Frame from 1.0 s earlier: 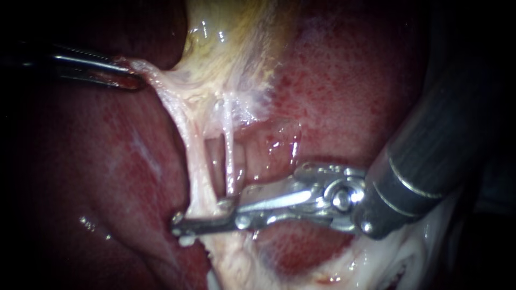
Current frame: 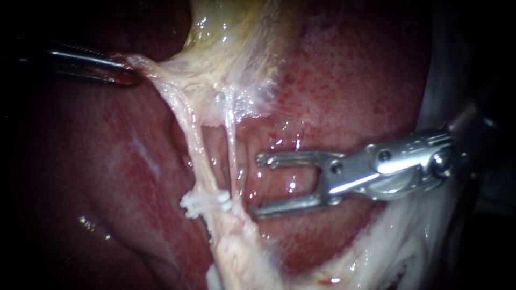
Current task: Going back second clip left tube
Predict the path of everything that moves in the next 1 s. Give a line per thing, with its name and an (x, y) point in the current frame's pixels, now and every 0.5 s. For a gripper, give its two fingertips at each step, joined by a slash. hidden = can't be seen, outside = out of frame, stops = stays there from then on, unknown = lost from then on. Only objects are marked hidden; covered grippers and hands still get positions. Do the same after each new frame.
white surgical clip: (206, 202) (207, 203) (220, 209)
gallbladder with two pale tubes: (223, 78) (226, 81) (237, 86)
left gripper: (140, 69)/(137, 81) (143, 72)/(140, 83) (169, 87)/(164, 98)
right gripper: (259, 160)/(252, 213) (306, 145)/(304, 197) (316, 141)/(314, 195)

